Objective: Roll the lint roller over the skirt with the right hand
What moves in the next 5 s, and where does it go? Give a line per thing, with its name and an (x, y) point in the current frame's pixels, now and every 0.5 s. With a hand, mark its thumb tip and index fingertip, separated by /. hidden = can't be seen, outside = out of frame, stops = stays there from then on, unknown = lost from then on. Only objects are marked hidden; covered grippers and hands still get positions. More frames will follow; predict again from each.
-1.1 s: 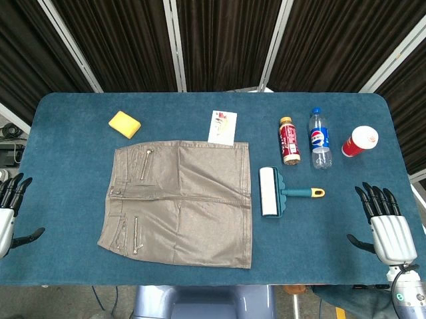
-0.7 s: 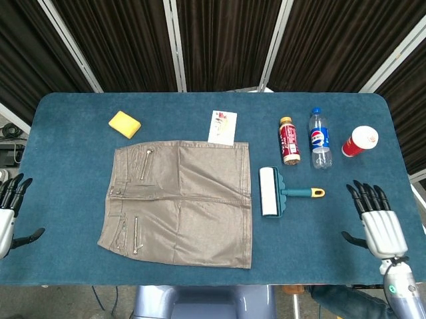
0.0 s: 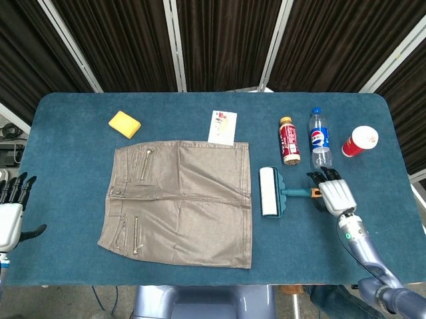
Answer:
teal lint roller: (285, 192) (285, 192) (284, 190) (268, 193) (243, 198) (204, 219) (192, 223) (213, 205) (228, 194) (202, 218) (195, 224)
right robot hand: (315, 201)/(307, 173) (305, 199)/(296, 177) (301, 196)/(293, 180) (286, 194)/(279, 183) (261, 193)/(254, 185) (217, 208)/(211, 202) (201, 213)/(196, 206) (222, 198)/(218, 191) (235, 188)/(231, 181) (208, 210)/(204, 203) (200, 217)/(196, 210)

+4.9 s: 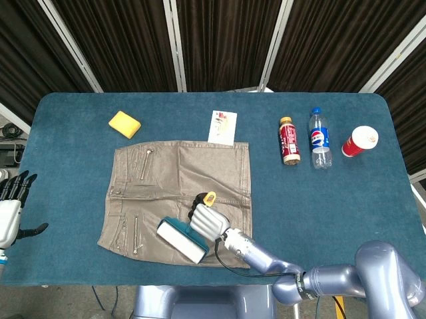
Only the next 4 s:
teal lint roller: (189, 229) (221, 205) (227, 206) (208, 218) (200, 221) (234, 200) (266, 191) (282, 188) (285, 187)
right robot hand: (193, 221)/(189, 215) (228, 198)/(224, 191) (234, 199)/(231, 192) (214, 211)/(211, 204) (206, 213)/(202, 207) (240, 193)/(237, 187) (274, 186)/(270, 179) (290, 186)/(288, 172) (312, 201)/(302, 165)

